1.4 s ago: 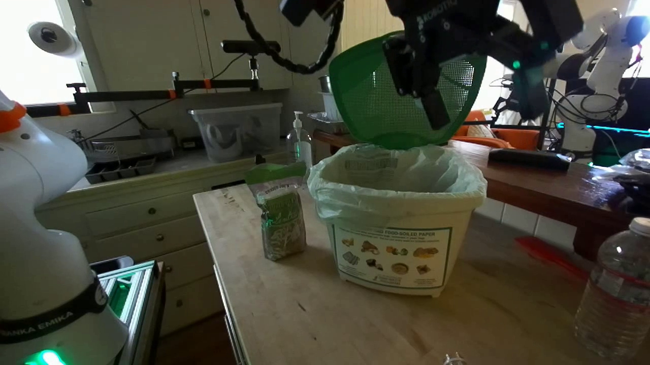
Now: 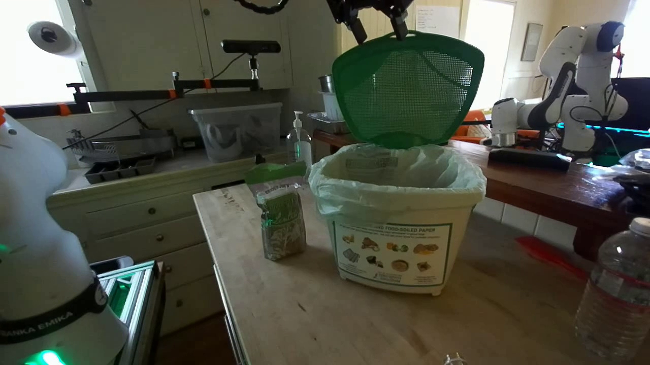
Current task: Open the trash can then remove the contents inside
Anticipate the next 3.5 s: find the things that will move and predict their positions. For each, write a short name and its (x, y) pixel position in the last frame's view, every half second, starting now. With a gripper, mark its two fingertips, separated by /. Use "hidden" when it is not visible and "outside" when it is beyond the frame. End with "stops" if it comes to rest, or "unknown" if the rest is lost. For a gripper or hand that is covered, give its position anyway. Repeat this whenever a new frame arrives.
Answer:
green trash can lid: (407, 89) (407, 88) (407, 88) (405, 120) (403, 152) (401, 181) stops
gripper: (403, 37)/(365, 42) (396, 38)/(361, 37) (396, 51)/(367, 44) (405, 60)/(380, 55) (409, 53)/(385, 54) (405, 59)/(383, 61) (402, 52)/(376, 58) (397, 55)/(369, 61)

